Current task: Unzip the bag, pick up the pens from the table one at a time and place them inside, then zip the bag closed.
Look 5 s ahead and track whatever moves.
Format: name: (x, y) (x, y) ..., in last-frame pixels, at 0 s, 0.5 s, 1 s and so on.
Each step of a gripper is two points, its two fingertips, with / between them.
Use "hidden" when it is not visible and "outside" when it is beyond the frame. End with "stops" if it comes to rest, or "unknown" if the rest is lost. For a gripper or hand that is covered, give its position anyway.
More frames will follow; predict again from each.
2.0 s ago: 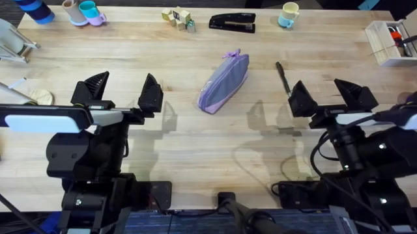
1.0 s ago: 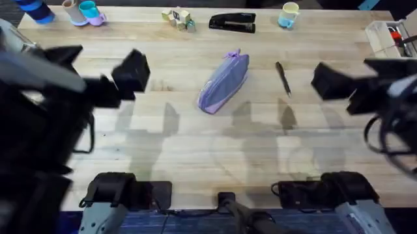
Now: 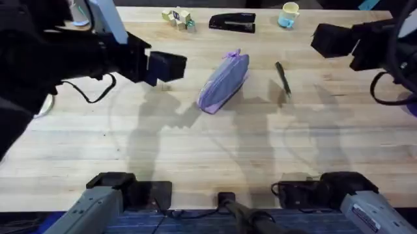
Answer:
robot's left gripper: (151, 45)/(182, 59) (189, 70)/(213, 91) (188, 80)/(214, 89) (192, 87)/(217, 98) (196, 83)/(221, 95) (210, 89)/(210, 89) stops
robot's right gripper: (322, 25)/(366, 21) (322, 25)/(365, 21) (322, 25)/(365, 21) (322, 25)/(365, 21) (322, 25)/(365, 20) (323, 22)/(367, 18) (296, 25)/(330, 20) (270, 27)/(296, 17) (248, 39)/(268, 30) (241, 34)/(261, 22) (238, 29)/(258, 20)

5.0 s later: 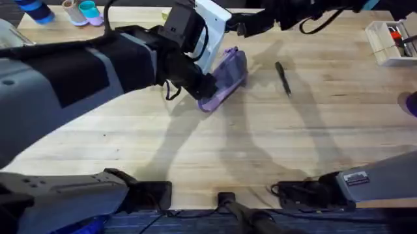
robot's right gripper: (238, 29)/(258, 20) (217, 50)/(234, 40) (218, 55)/(228, 49) (222, 51)/(222, 51) (221, 50)/(221, 50) (229, 49)/(229, 49) (211, 56)/(211, 56) (212, 56)/(212, 56) (238, 44)/(252, 33) (254, 29)/(269, 19) (254, 30)/(269, 21)

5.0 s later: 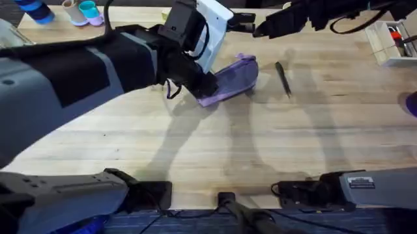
robot's right gripper: (254, 30)/(269, 21) (253, 36)/(274, 29) (239, 46)/(264, 33) (233, 51)/(256, 40) (229, 49)/(248, 40) (229, 57)/(246, 50) (235, 58)/(242, 55) (239, 56)/(239, 56) (226, 58)/(226, 58) (208, 66)/(208, 66) (200, 72)/(207, 68)

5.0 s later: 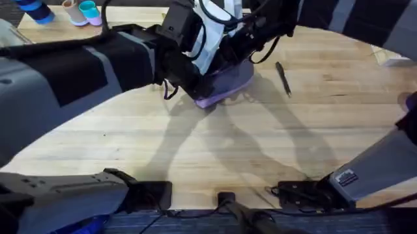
robot's left gripper: (208, 88)/(208, 88) (209, 87)/(209, 87) (203, 81)/(215, 92) (197, 73)/(218, 91) (168, 58)/(197, 79) (166, 61)/(195, 81) stops
robot's right gripper: (200, 72)/(207, 68) (210, 62)/(227, 55) (232, 44)/(251, 39) (236, 50)/(256, 45) (240, 44)/(250, 14) (250, 51)/(247, 13) (246, 44)/(246, 44) (233, 65)/(233, 65) (226, 76)/(226, 76) (231, 86)/(221, 64) (232, 85)/(224, 62)

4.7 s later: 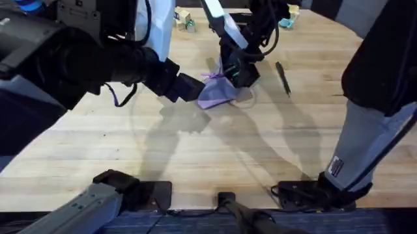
black pen: (283, 79) (283, 79) (283, 79) (283, 79) (283, 79) (283, 79) (283, 79) (283, 79) (283, 79) (283, 76) (282, 60)
robot's right gripper: (231, 86)/(222, 64) (234, 73)/(230, 47) (283, 39)/(295, 17) (293, 57)/(309, 43) (289, 58)/(309, 50) (289, 56)/(309, 50) (279, 58)/(301, 52) (268, 71)/(289, 65) (270, 72)/(290, 66) (276, 70)/(284, 67) (281, 68)/(281, 68)

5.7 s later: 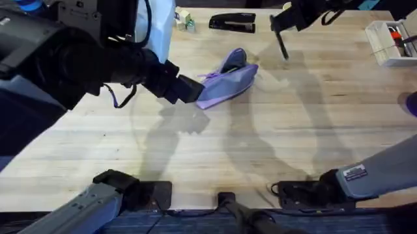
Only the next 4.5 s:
purple zippered pencil pouch: (227, 80) (227, 80) (226, 80) (225, 81) (220, 84) stops
black pen: (280, 38) (257, 49) (241, 61) hidden hidden hidden hidden hidden hidden hidden
robot's left gripper: (166, 63)/(194, 84) (166, 63)/(194, 84) (166, 63)/(194, 84) (166, 63)/(194, 84) (166, 64)/(194, 84) (166, 64)/(194, 84) (161, 62)/(190, 83) (144, 55)/(173, 78) (137, 57)/(160, 85) (142, 60)/(161, 90)
robot's right gripper: (274, 25)/(274, 25) (247, 52)/(247, 52) (242, 56)/(242, 56) (241, 62)/(241, 62) (218, 81)/(218, 81) (226, 92)/(203, 72) (233, 77)/(215, 47) (229, 72)/(225, 35) (226, 71)/(228, 37) (226, 71)/(228, 37)

